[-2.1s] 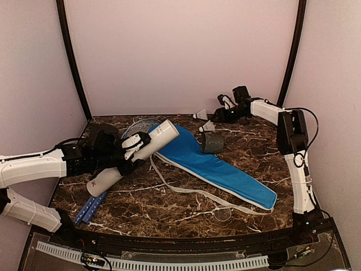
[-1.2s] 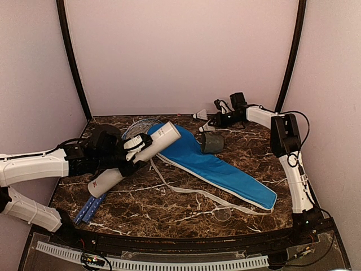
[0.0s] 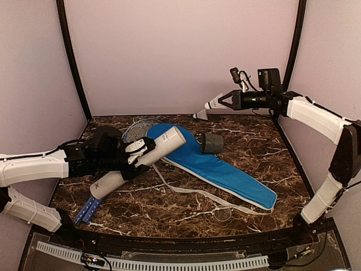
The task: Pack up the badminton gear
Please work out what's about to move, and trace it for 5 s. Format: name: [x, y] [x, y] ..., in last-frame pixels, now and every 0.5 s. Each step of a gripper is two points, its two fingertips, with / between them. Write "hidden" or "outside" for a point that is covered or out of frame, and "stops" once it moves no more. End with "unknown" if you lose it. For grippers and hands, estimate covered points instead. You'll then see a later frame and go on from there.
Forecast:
white shuttlecock tube: [138, 163] [139, 164] [140, 166] [142, 167] [141, 169] [141, 170] [141, 170] [141, 168] [142, 168] [142, 171] [143, 171]
white shuttlecock: [215, 103] [208, 115] [201, 126] [195, 138] hidden hidden hidden hidden hidden hidden hidden
robot's left gripper: [143, 155]/[150, 168] [147, 158]/[153, 173] [147, 159]/[153, 173] [147, 159]/[153, 174] [147, 161]/[153, 175] [147, 162]/[153, 176] [147, 163]/[152, 178] [147, 160]/[152, 175] [147, 161]/[153, 175] [148, 163]/[154, 177] [150, 163]/[155, 177]
robot's right gripper: [219, 101]/[219, 101] [202, 126]/[202, 126] [202, 131]/[202, 131] [198, 136]/[198, 136] [187, 150]/[187, 150] [179, 153]/[179, 153] [177, 154]/[179, 153] [199, 130]/[205, 128] [221, 121]/[231, 122] [211, 119]/[220, 119] [203, 117]/[211, 118]

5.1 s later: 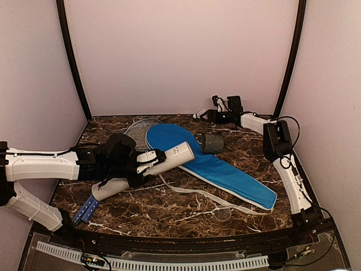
white shuttlecock: [201, 115] [201, 115] [201, 115] [201, 115] [200, 116] [213, 111] [230, 101] [232, 117] [221, 139] [211, 144] [203, 147]
robot's right gripper: [202, 117]/[210, 118] [201, 113]/[209, 115] [201, 113]/[208, 116] [202, 113]/[206, 116] [204, 114]/[204, 114] [214, 115]/[214, 115] [230, 99]/[230, 99] [238, 108]/[238, 108] [226, 138]/[226, 138] [216, 139]/[216, 139] [209, 145]/[209, 145]

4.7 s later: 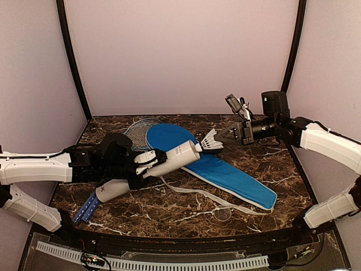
white shuttlecock tube: [148, 172] [148, 172] [148, 172] [147, 172] [147, 172] [149, 173] [152, 180] stops
white shuttlecock: [209, 143] [198, 150] [192, 151] hidden hidden hidden hidden hidden hidden hidden hidden
robot's left gripper: [154, 164]/[158, 179] [154, 164]/[159, 180] [154, 164]/[159, 180] [154, 164]/[159, 180] [154, 164]/[159, 180] [155, 165]/[159, 180] [159, 174]/[163, 189] stops
robot's right gripper: [215, 138]/[215, 138] [203, 152]/[203, 152] [195, 151]/[195, 151] [186, 154]/[186, 154] [187, 154]/[187, 154] [210, 143]/[211, 140] [225, 187]/[232, 185] [228, 208]/[235, 207] [227, 209]/[231, 208] stops

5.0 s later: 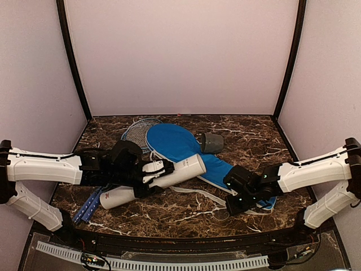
clear plastic tube lid: [222, 213] [221, 212] [218, 203] [217, 164] [212, 144] [203, 157] [201, 157] [200, 159] [201, 162] [201, 165] [200, 168]
robot's right gripper: [228, 209]/[229, 208] [228, 209]/[229, 209] [226, 200]/[227, 200] [226, 163]/[226, 163] [216, 146]/[216, 146] [207, 156]/[207, 156] [205, 158]/[205, 158] [203, 160]/[203, 160] [203, 163]/[203, 163] [202, 166]/[202, 166] [202, 170]/[202, 169]

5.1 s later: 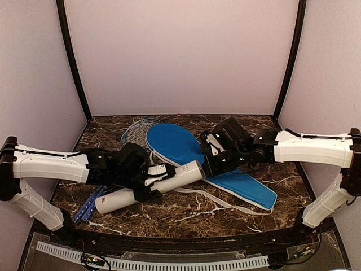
white shuttlecock tube: [149, 187] [147, 188] [143, 192] [139, 196] [138, 198] [144, 192] [152, 184] [154, 182] [155, 182] [150, 186] [146, 189]
clear plastic tube lid: [200, 169] [197, 169] [195, 173] [190, 180] [188, 181] [193, 173] [200, 162] [201, 161] [201, 161] [197, 167] [194, 172]
robot's left gripper: [158, 181]/[162, 196] [156, 182]/[160, 197] [154, 186]/[158, 201] [151, 191]/[155, 205] [150, 192]/[154, 206] [153, 190]/[157, 204] [161, 176]/[166, 192] [161, 177]/[164, 194] [162, 176]/[165, 193] [156, 181]/[159, 198] [153, 185]/[156, 201]
robot's right gripper: [201, 170]/[202, 170] [198, 171]/[198, 171] [195, 176]/[196, 176] [191, 181]/[191, 181] [190, 183]/[190, 183] [192, 177]/[198, 174] [207, 154]/[218, 152] [206, 149]/[214, 150] [201, 162]/[209, 162] [194, 169]/[201, 170] [189, 175]/[195, 177]

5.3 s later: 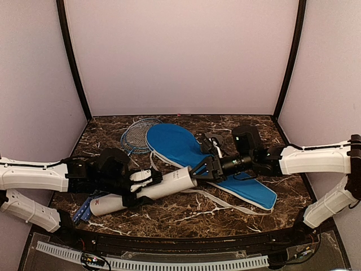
white shuttlecock tube: [144, 191] [151, 187] [166, 191] [178, 214] [184, 224] [184, 226] stops
clear plastic tube lid: [192, 176] [198, 168] [219, 177] [235, 210] [243, 225] [244, 226] stops
blue racket bag: [204, 163] [204, 163] [204, 163] [204, 163] [204, 163] [204, 163] [204, 163] [204, 163] [204, 161] [180, 137] [169, 143]
robot's left gripper: [152, 186]/[155, 202] [158, 182]/[161, 199] [176, 188]/[178, 203] [196, 214]/[196, 229] [201, 221]/[200, 239] [195, 188]/[201, 207] [137, 134]/[151, 140] [106, 126]/[121, 127] [104, 126]/[120, 127] [106, 127]/[121, 129] [113, 133]/[126, 134]
robot's right gripper: [188, 177]/[193, 179] [202, 166]/[209, 168] [236, 136]/[247, 138] [243, 138]/[256, 141] [242, 139]/[255, 142] [229, 151]/[242, 149] [203, 175]/[214, 167] [199, 179]/[209, 170] [199, 167]/[199, 166] [184, 132]/[184, 132] [173, 129]/[173, 129]

